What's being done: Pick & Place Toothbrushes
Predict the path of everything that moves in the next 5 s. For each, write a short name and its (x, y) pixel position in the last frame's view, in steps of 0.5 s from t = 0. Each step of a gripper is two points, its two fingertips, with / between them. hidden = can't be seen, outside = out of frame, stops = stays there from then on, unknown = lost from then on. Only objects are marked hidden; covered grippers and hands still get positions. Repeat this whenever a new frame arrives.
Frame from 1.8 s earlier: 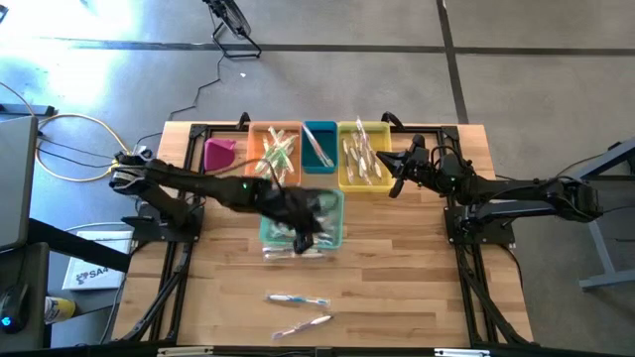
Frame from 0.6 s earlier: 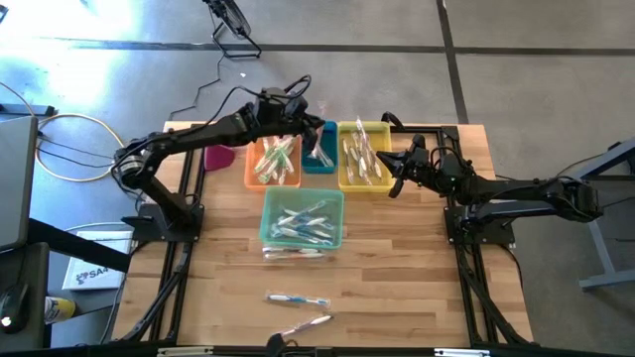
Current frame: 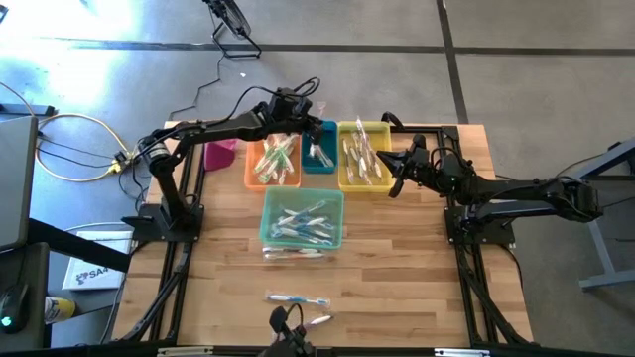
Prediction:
wrapped pink and white toothbrush: (316, 130) (315, 134) (316, 139) stops
robot's left gripper: (321, 121)/(322, 122) (319, 125)/(320, 125) (317, 127)/(320, 130) (315, 126)/(321, 131) (316, 130)/(321, 135) (312, 142)/(312, 143) (316, 164)/(316, 164) (317, 176)/(317, 176) (319, 180)/(319, 180) (320, 180)/(320, 180) (316, 190)/(316, 190)

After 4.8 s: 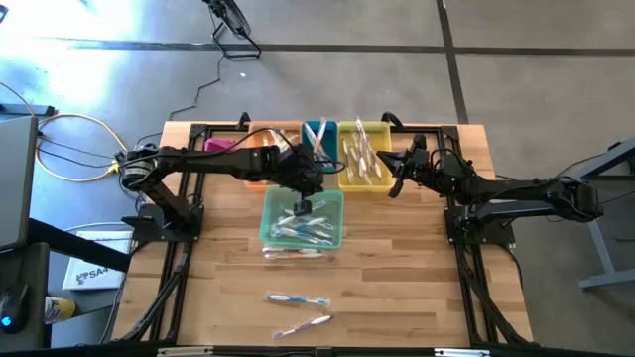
robot's left gripper: (324, 190)/(324, 190) (298, 194)/(298, 194) (267, 196)/(267, 196) (256, 194)/(256, 194) stops
robot's right gripper: (376, 153)/(376, 153) (377, 151)/(377, 151) (378, 150)/(378, 150) (371, 159)/(371, 159) (366, 166)/(366, 166) (349, 176)/(349, 176) (317, 207)/(317, 207) (304, 228)/(304, 228) (297, 260)/(297, 260) stops

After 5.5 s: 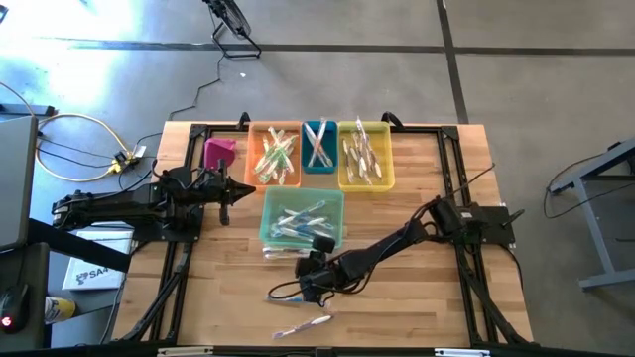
wrapped red and white toothbrush: (295, 256) (294, 260) (294, 263) (294, 267) (294, 268) (292, 258) (291, 226) (296, 167) (307, 144) (309, 142) (312, 140)
robot's right gripper: (302, 270)/(304, 261) (300, 262)/(303, 253) (301, 266)/(303, 257) (302, 275)/(303, 271) (303, 273)/(303, 272) (298, 264)/(298, 263) (298, 231)/(299, 230) (304, 168)/(304, 168) (308, 151)/(309, 151) (314, 143)/(315, 142) (316, 140)/(317, 140)

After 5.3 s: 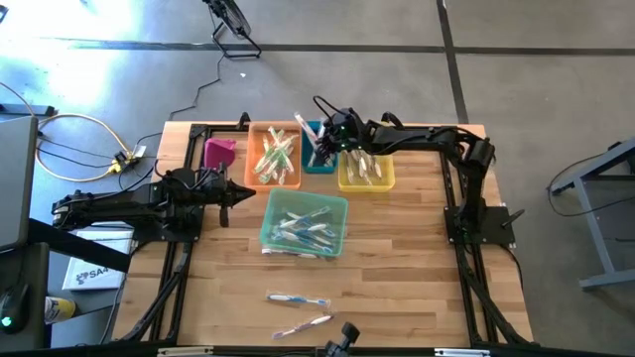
robot's right gripper: (317, 141)/(317, 141) (316, 142)/(321, 138) (314, 140)/(318, 136) (302, 165)/(302, 165) (296, 226)/(296, 226) (301, 262)/(301, 262) (308, 284)/(308, 284) (308, 282)/(308, 282) (306, 290)/(306, 290) (310, 299)/(310, 298) (312, 305)/(313, 294)

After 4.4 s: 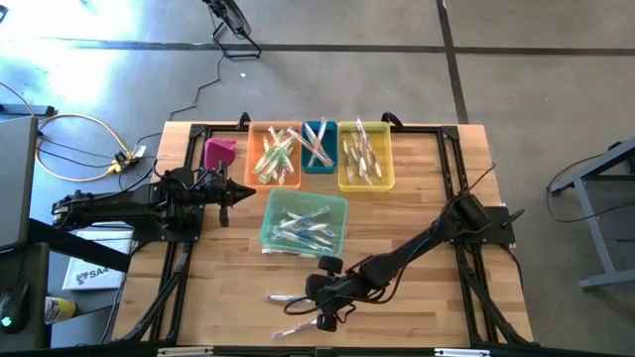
wrapped blue and white toothbrush: (298, 299) (298, 299) (298, 299) (300, 298) (299, 298) (299, 293) (301, 283) (305, 267) (306, 236) (307, 218) (309, 220)
robot's right gripper: (309, 298)/(309, 298) (313, 302)/(313, 293) (310, 303)/(311, 293) (311, 304)/(312, 295) (313, 301)/(313, 297) (313, 301)/(313, 301) (310, 289)/(310, 289) (321, 268)/(321, 268) (315, 240)/(315, 240) (320, 218)/(320, 218) (316, 225)/(316, 225)

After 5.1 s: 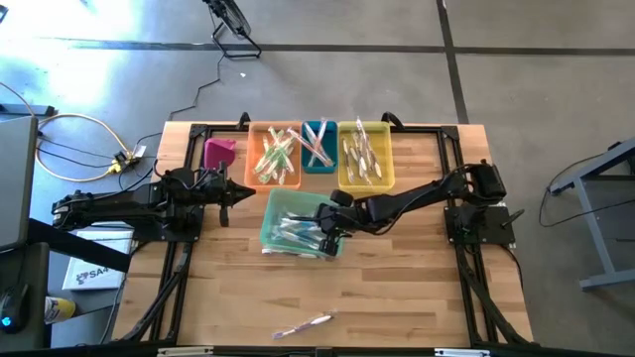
robot's right gripper: (318, 225)/(318, 225) (317, 225)/(317, 223) (315, 236)/(316, 235) (327, 260)/(327, 260) (330, 258)/(330, 258) (328, 242)/(328, 242) (323, 254)/(323, 254) (313, 268)/(313, 268) (307, 263)/(307, 263) stops

